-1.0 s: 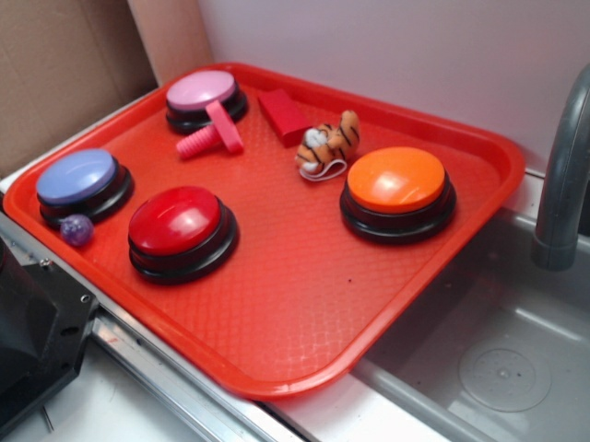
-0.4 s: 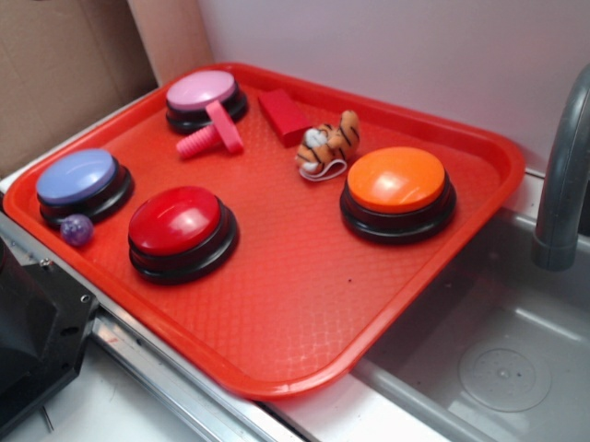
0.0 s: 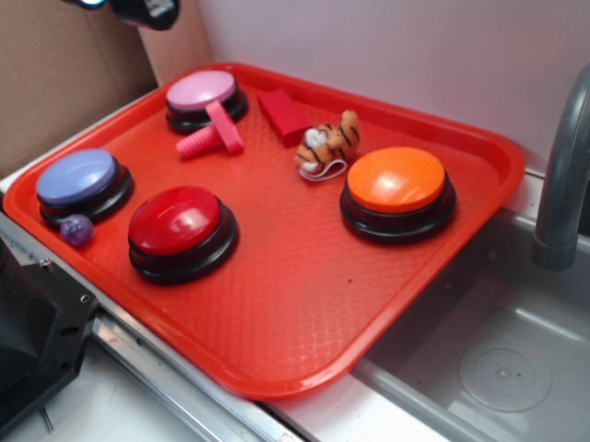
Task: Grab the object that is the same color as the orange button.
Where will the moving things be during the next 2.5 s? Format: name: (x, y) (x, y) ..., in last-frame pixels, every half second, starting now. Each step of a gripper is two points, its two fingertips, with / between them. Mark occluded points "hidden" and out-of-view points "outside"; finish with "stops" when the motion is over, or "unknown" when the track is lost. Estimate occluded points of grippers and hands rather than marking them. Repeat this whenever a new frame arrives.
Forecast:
orange striped plush tiger: (327, 146) (327, 146) (327, 146) (328, 143) (325, 138) (313, 140)
black robot gripper: (92, 6)/(138, 26) (182, 66)/(229, 84) (272, 126)/(320, 143) (283, 144)/(330, 160) (292, 153)/(324, 160) (282, 151)/(310, 159)

